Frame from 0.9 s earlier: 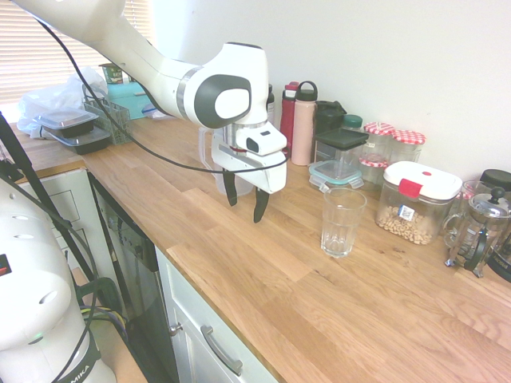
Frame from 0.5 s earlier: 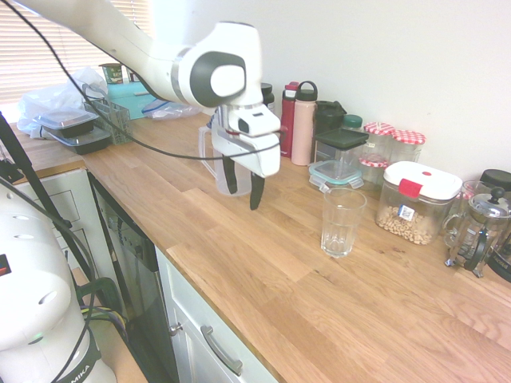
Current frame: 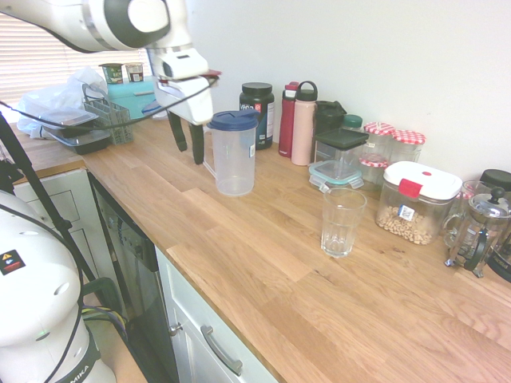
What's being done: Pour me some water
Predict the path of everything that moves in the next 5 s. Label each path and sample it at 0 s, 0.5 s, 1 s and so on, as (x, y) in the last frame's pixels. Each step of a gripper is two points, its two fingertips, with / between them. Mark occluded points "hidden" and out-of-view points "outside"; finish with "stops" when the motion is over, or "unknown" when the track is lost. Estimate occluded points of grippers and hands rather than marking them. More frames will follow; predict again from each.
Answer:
clear pitcher with blue lid: (232, 152) (232, 152) (232, 152) (232, 152) (231, 152) (232, 152) (244, 141) (256, 145) (268, 170) (299, 202) (345, 222)
gripper: (199, 156)/(183, 145) (182, 139)/(173, 129) (209, 146)/(199, 135) (213, 146)/(204, 138) (211, 144)/(207, 140) (211, 142)/(210, 141) (223, 128)/(221, 128) (243, 137)/(240, 136) (254, 165)/(251, 163) (280, 193)/(276, 191) (342, 202)/(336, 201)

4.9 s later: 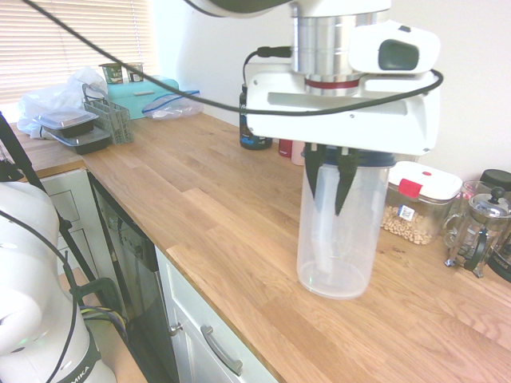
clear pitcher with blue lid: (343, 218) (354, 233) (363, 231) (369, 231) (356, 228) (316, 222) (258, 185) (234, 158) (234, 149) (238, 149) (239, 150)
gripper: (328, 202)/(322, 201) (354, 202)/(348, 202) (367, 188)/(362, 188) (369, 186)/(364, 187) (362, 190)/(357, 190) (333, 208)/(328, 206) (254, 171)/(250, 170) (201, 141)/(199, 139) (209, 141)/(208, 140) (216, 142)/(215, 141) (217, 142)/(216, 141)

